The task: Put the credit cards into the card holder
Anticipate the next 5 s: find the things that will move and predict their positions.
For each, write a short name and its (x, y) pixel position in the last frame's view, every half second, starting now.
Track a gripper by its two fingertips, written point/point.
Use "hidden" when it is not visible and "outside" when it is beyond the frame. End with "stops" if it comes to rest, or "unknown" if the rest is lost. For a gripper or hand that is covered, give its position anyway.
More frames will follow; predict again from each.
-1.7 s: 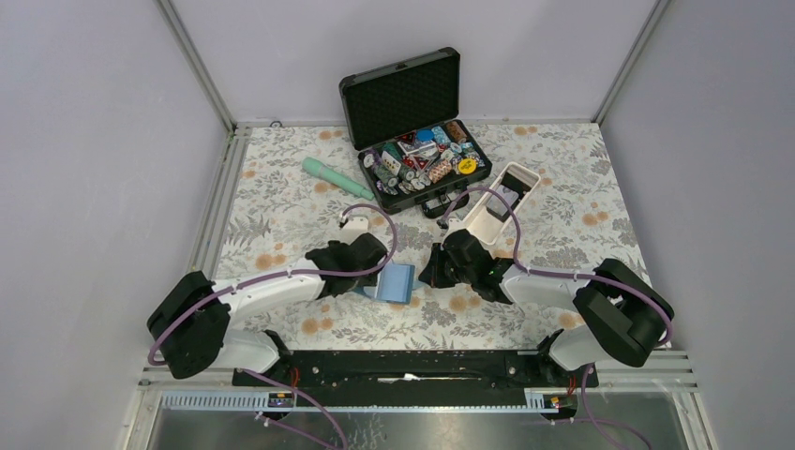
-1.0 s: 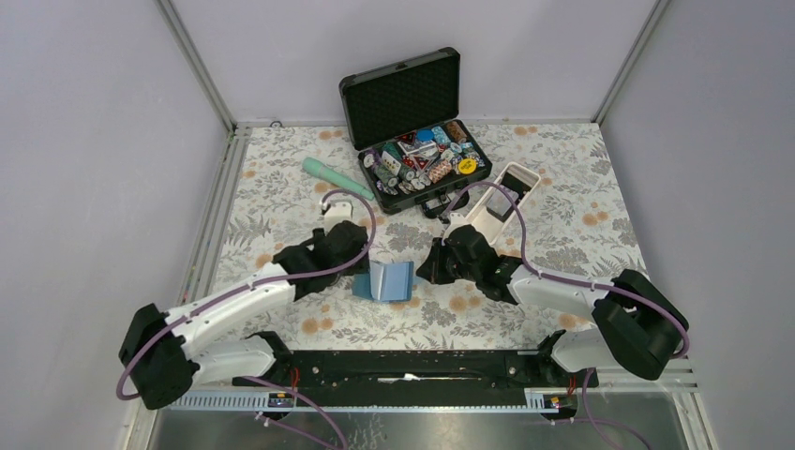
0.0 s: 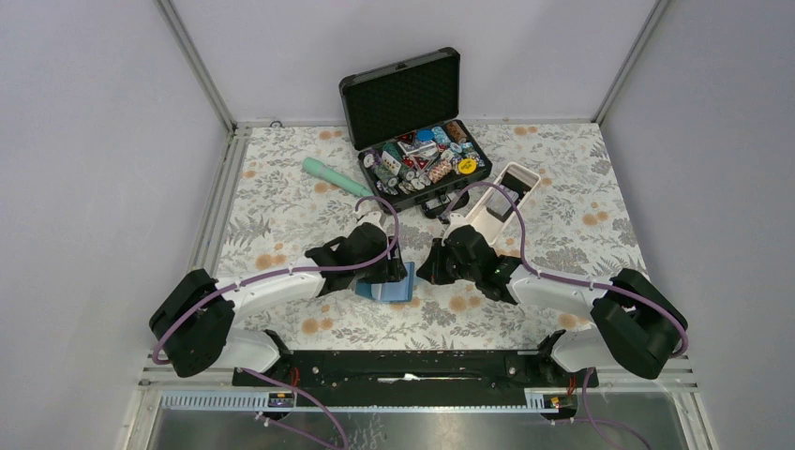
robot's left gripper: (384, 273)/(405, 272) (371, 281)/(392, 281) (369, 283)/(387, 282) (362, 286)/(380, 285) (363, 286)/(380, 284) (363, 287)/(379, 285) (363, 288)/(377, 287) (360, 289)/(377, 287) (360, 272)/(383, 271) (352, 262)/(381, 260) (349, 282)/(378, 276)
robot's right gripper: (419, 272)/(419, 272) (423, 275)/(423, 275) (427, 278)/(427, 278) (428, 275)/(428, 275) (424, 274)/(437, 273) (414, 263)/(418, 263) (406, 284)/(409, 284) (404, 276)/(413, 273) (447, 222)/(475, 214) (484, 189)/(514, 178) (506, 182)/(534, 169)

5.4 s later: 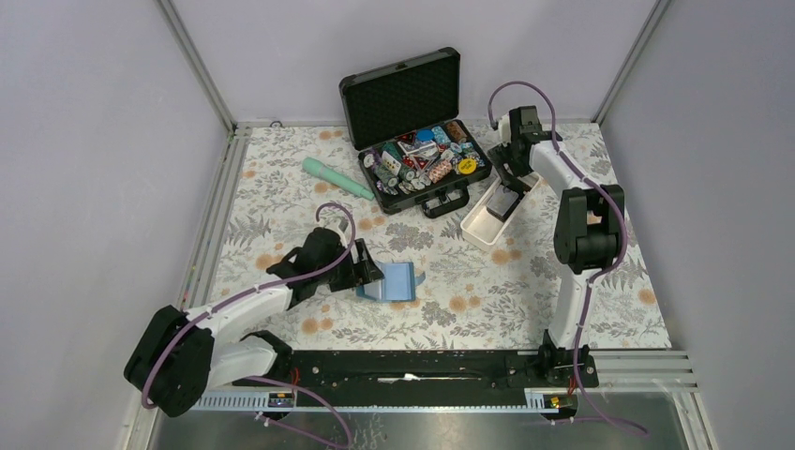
black credit card: (514, 186) (514, 186) (514, 186) (516, 184) (519, 182) (520, 181) (521, 179) (519, 175) (514, 172) (493, 176) (444, 192)
robot's left gripper: (359, 281)/(382, 275) (367, 280)/(378, 277) (368, 280)/(376, 278) (368, 280)/(375, 278) (367, 282)/(375, 280) (367, 282)/(374, 280) (367, 283)/(374, 281) (363, 286)/(377, 282) (355, 282)/(379, 276) (344, 252)/(372, 249) (382, 223)/(397, 227)
robot's right gripper: (511, 180)/(537, 166) (511, 186)/(535, 170) (517, 184)/(537, 170) (522, 180)/(534, 172) (525, 177)/(533, 172) (527, 176)/(529, 175) (526, 176)/(526, 176) (530, 164)/(530, 164) (533, 156)/(533, 156) (492, 175)/(492, 175) (441, 190)/(441, 190)

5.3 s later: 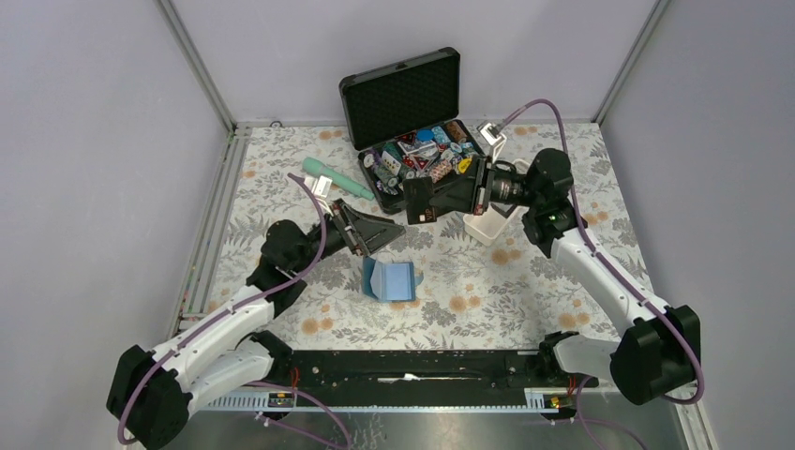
black credit card: (420, 200) (414, 213) (407, 217) (393, 227) (388, 237) (387, 239) (385, 240) (388, 239) (397, 247) (397, 260) (387, 268)
robot's left gripper: (394, 221)/(404, 227) (405, 218)/(408, 221) (408, 220)/(408, 221) (392, 234)/(392, 234) (387, 244)/(387, 243) (386, 246)/(386, 246) (384, 246)/(384, 246) (385, 245)/(386, 245) (396, 251)/(397, 251) (397, 264)/(397, 264) (385, 279)/(385, 279)
robot's right gripper: (429, 200)/(429, 200) (420, 213)/(420, 213) (419, 220)/(423, 215) (426, 267)/(443, 265) (413, 279)/(429, 276) (412, 275)/(421, 272) (417, 280)/(422, 279) (418, 271)/(418, 271) stops

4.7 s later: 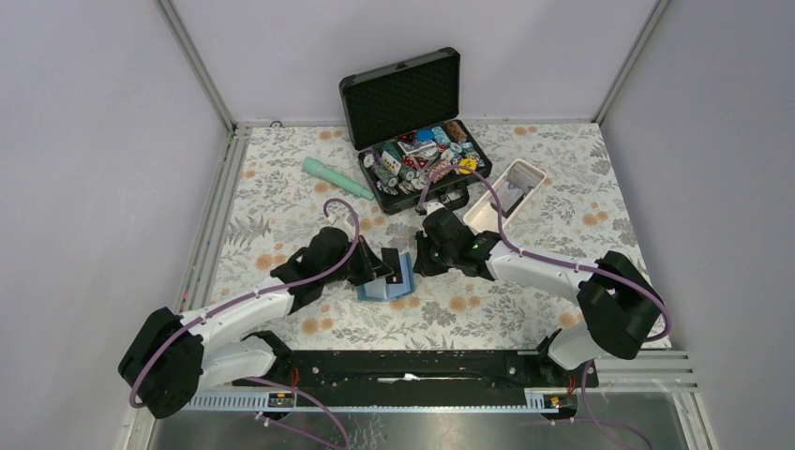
black credit card: (393, 265) (381, 271) (376, 278) (375, 281) (374, 281) (374, 281) (375, 280) stops
robot's left gripper: (391, 270)/(391, 270) (380, 279)/(380, 279) (374, 283)/(375, 283) (376, 284)/(376, 284) (374, 285)/(374, 285) (371, 282)/(371, 282) (374, 282)/(375, 282) (377, 284)/(377, 283) stops

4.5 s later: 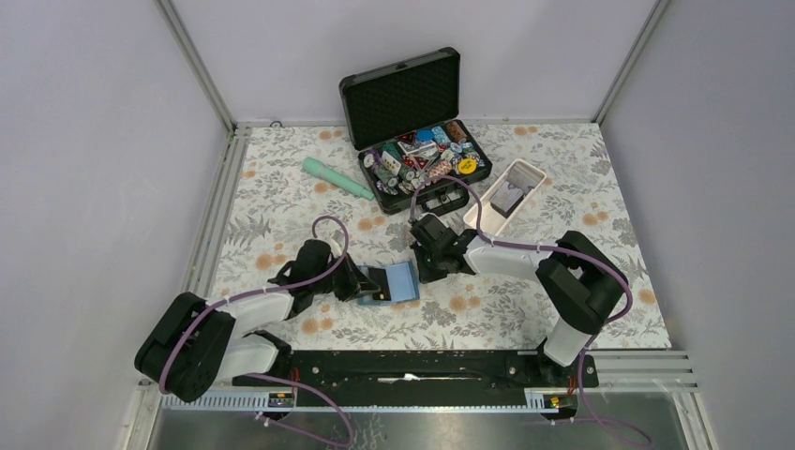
black credit card: (379, 285) (379, 285) (380, 285) (380, 285) (380, 286) (380, 287) (381, 287) (387, 285) (392, 284) stops

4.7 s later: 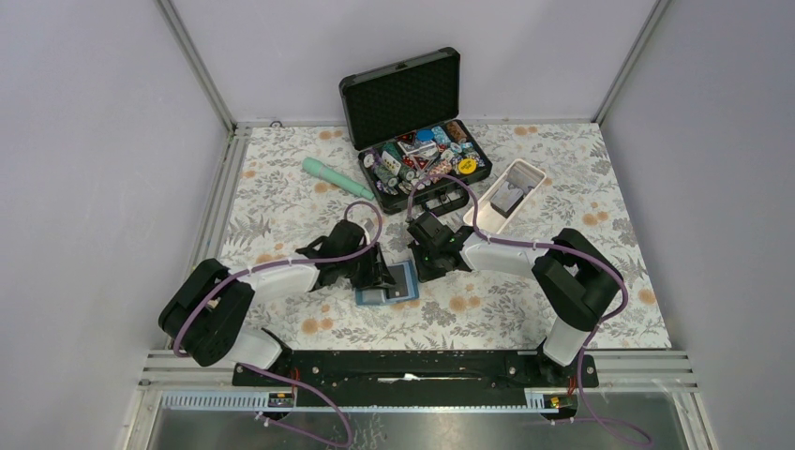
robot's left gripper: (386, 285)/(395, 283) (385, 288)/(394, 286) (387, 288)/(396, 286) (391, 287)/(399, 285) (382, 277)/(403, 274) (364, 275)/(393, 271) (363, 288)/(388, 283) (378, 289)/(383, 288) stops
robot's right gripper: (422, 278)/(422, 278) (422, 278)/(422, 278) (422, 278)/(422, 278) (422, 278)/(422, 278) (429, 278)/(434, 276) (423, 271)/(443, 264) (411, 279)/(424, 276) (410, 284)/(419, 282) (413, 287)/(418, 286) (412, 287)/(415, 287) (410, 286)/(412, 286)

